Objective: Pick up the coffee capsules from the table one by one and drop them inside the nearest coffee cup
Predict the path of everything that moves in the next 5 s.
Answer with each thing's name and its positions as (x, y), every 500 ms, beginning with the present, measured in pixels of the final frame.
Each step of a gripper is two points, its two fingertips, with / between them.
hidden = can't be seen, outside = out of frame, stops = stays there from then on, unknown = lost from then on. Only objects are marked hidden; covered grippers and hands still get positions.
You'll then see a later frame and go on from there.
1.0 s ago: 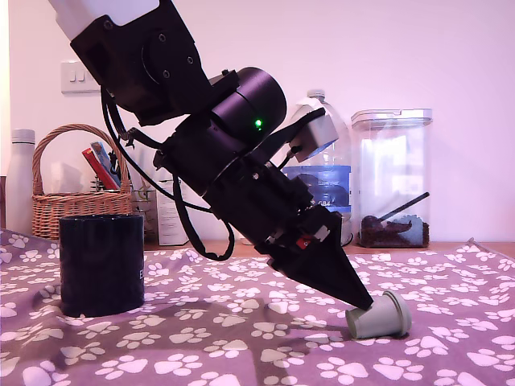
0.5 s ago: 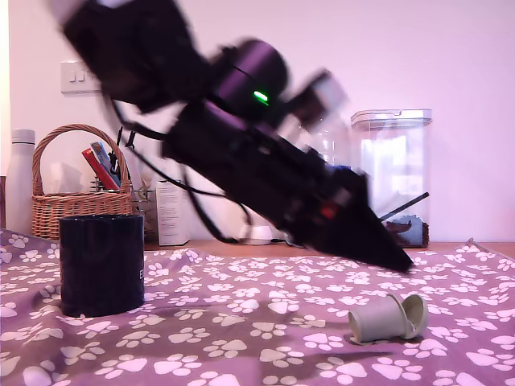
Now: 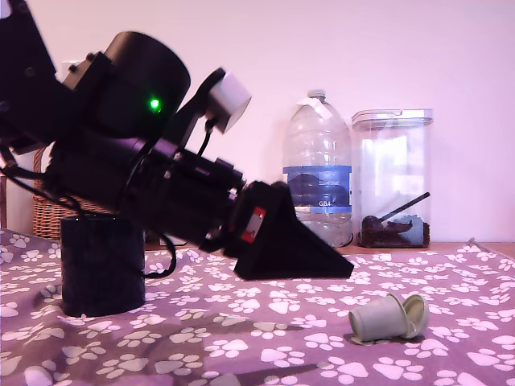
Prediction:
pale green coffee capsule: (379, 319) (379, 319) (379, 319) (379, 319) (379, 319) (378, 317) (370, 245) (283, 153) (170, 139) (96, 167) (85, 192)
round green capsule lid: (414, 316) (414, 316) (414, 316) (414, 316) (414, 316) (412, 315) (426, 326) (429, 329) stops
black robot gripper: (348, 274)/(352, 266) (364, 289)/(365, 280) (377, 304)/(377, 294) (385, 318)/(382, 306) (392, 332)/(387, 317) (392, 335)/(387, 319) (382, 259)/(379, 248) (296, 163)/(295, 157) (183, 149)/(184, 144) (107, 178)/(110, 173) (95, 203)/(100, 198)

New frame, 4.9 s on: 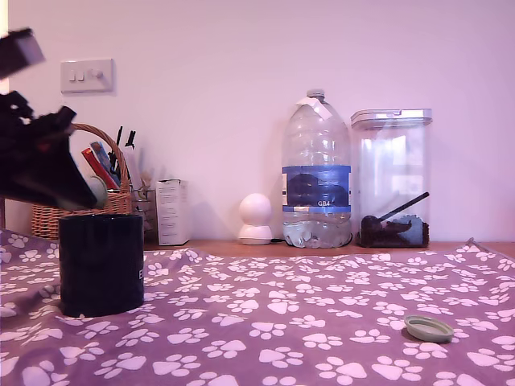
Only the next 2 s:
pale green coffee capsule: (82, 194) (96, 187) hidden hidden hidden
black robot gripper: (93, 204)/(97, 199) (105, 198)/(110, 193) (87, 211)/(110, 206) (86, 186)/(109, 181) (98, 135)/(108, 131)

